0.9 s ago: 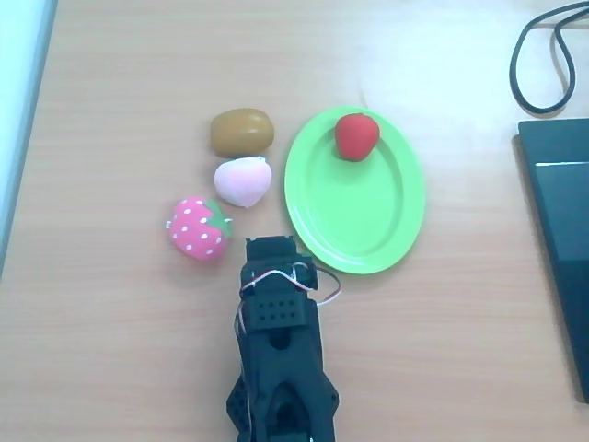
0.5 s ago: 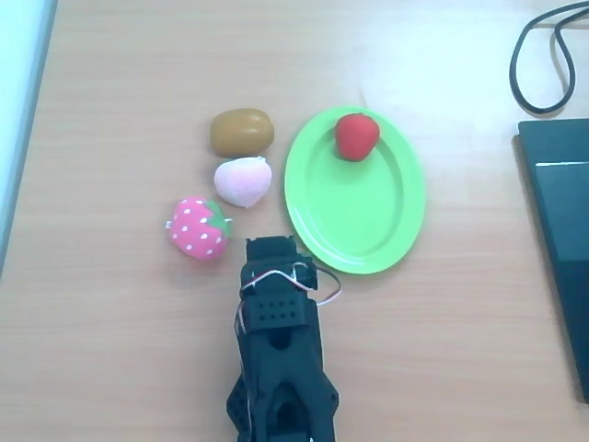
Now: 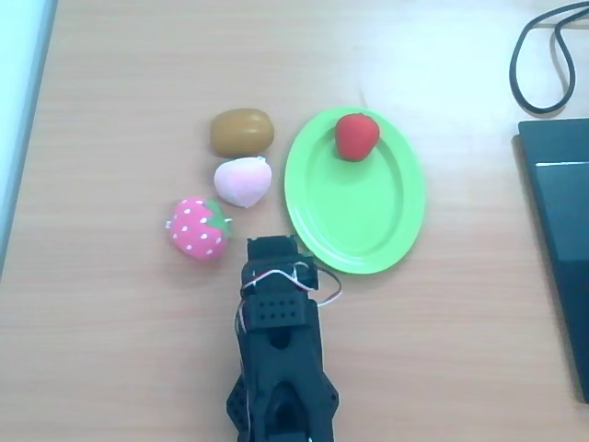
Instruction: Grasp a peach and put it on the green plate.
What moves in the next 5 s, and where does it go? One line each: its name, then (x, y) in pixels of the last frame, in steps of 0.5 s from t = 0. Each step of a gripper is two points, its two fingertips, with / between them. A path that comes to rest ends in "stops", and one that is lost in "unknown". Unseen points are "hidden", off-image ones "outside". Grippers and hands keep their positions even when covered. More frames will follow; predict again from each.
black robot gripper: (272, 260)/(273, 267) (269, 223)/(270, 231) (267, 191)/(268, 202) (266, 164)/(268, 182) (263, 145)/(267, 187) (259, 142)/(264, 194) (256, 150)/(262, 202) (254, 159)/(260, 210) (255, 168)/(260, 213) (255, 179)/(259, 212) (255, 180)/(259, 205)

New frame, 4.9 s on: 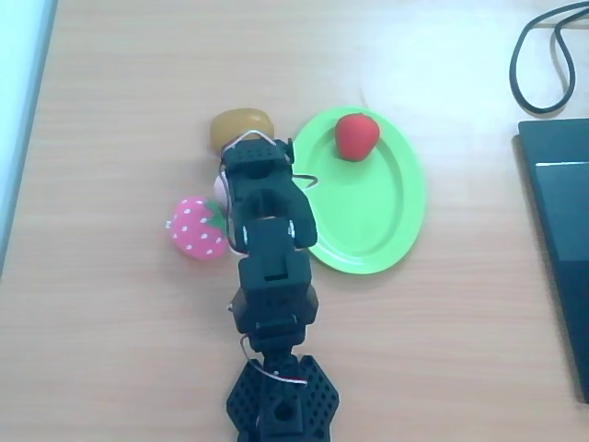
pale pink plush peach: (242, 188) (245, 159) (282, 142) hidden hidden (329, 191) (331, 191) (334, 193) (337, 197) stops
black robot gripper: (255, 186)/(259, 211) (257, 156)/(261, 182) (294, 126)/(292, 159) (332, 155)/(324, 186) (343, 186)/(331, 218) (346, 176)/(331, 214) (334, 166)/(323, 201) (303, 162)/(300, 190) (272, 165)/(274, 187) (263, 182)/(266, 196) (264, 203)/(265, 213)

